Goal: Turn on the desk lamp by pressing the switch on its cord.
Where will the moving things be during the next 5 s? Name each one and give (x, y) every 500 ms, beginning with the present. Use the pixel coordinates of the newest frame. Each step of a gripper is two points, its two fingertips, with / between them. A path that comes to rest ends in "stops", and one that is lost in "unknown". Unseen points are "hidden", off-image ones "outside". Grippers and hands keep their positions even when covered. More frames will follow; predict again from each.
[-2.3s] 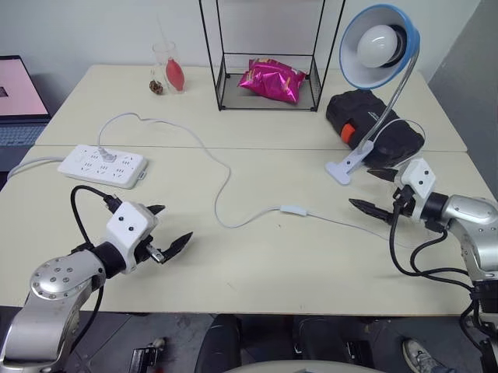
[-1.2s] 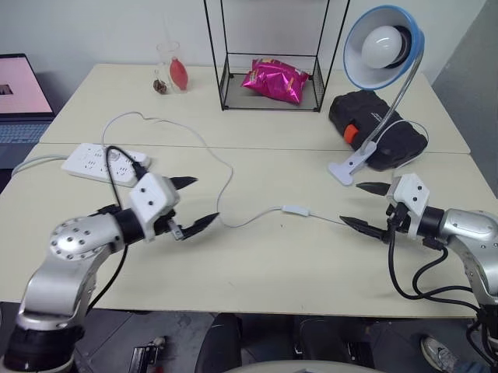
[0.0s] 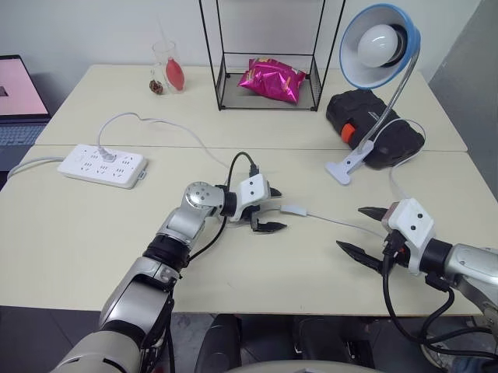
white inline cord switch: (293, 211) (294, 210) (297, 207) (296, 194) (294, 187) stops
left gripper: (282, 194)/(287, 226) (284, 200)/(288, 220) (287, 202)/(290, 213) (288, 187)/(287, 197) (286, 178)/(283, 188) (286, 177)/(283, 187) (288, 176)/(285, 186) (289, 174)/(286, 185) (289, 175)/(286, 185) stops
right gripper: (358, 210)/(336, 241) (357, 209)/(335, 241) (354, 209)/(333, 241) (345, 208)/(325, 242) (325, 188)/(307, 226) (305, 172)/(289, 207) (301, 170)/(286, 206) (296, 169)/(286, 203) (293, 175)/(284, 202) (289, 181)/(283, 199) (288, 181)/(285, 194)

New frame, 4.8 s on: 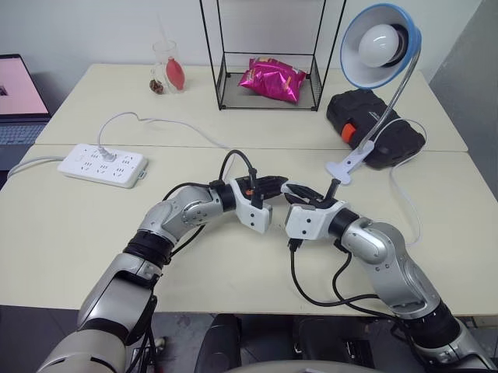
right gripper: (286, 184)/(284, 194) (291, 176)/(286, 194) (294, 179)/(288, 197) (294, 181)/(289, 193) (295, 179)/(290, 193) (297, 178)/(291, 194) (295, 183)/(293, 194) (293, 181)/(292, 193) (290, 181)/(289, 193) (288, 181)/(284, 196) (294, 179)/(290, 195)

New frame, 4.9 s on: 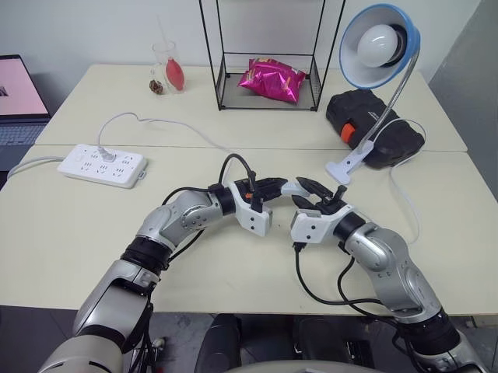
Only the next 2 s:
white inline cord switch: (296, 190) (296, 192) (295, 192) (293, 190) (288, 198)
left gripper: (288, 180)/(285, 190) (288, 182)/(285, 191) (288, 182)/(285, 191) (284, 181)/(282, 191) (279, 188)/(279, 201)
right gripper: (296, 177)/(291, 195) (287, 186)/(286, 197) (287, 185)/(283, 197) (317, 186)/(306, 211) (327, 193)/(314, 219)

